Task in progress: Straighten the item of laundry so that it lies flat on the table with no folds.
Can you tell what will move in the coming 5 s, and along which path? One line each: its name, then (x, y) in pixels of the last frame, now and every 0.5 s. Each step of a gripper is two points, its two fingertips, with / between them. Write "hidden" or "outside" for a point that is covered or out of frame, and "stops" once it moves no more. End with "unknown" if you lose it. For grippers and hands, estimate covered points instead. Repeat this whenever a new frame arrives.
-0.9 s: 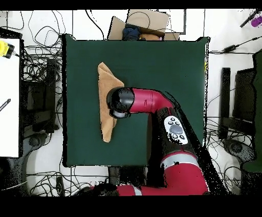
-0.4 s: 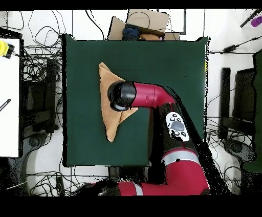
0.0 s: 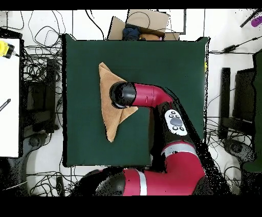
gripper: (119, 92)/(126, 94) (125, 92)/(132, 94) (129, 99)/(136, 101) (123, 100)/(130, 102) (112, 96)/(119, 98) (111, 97)/(119, 98) (117, 98)/(124, 100) (124, 93)/(131, 95) (135, 92)/(143, 94) (138, 101)/(145, 103) (137, 104)/(143, 106)

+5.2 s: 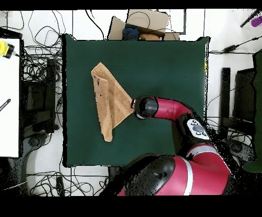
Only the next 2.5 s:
gripper: (136, 104)/(143, 106) (134, 103)/(141, 105) (131, 100)/(138, 101) (129, 105)/(136, 106) (126, 106)/(133, 107) (129, 105)/(133, 105)

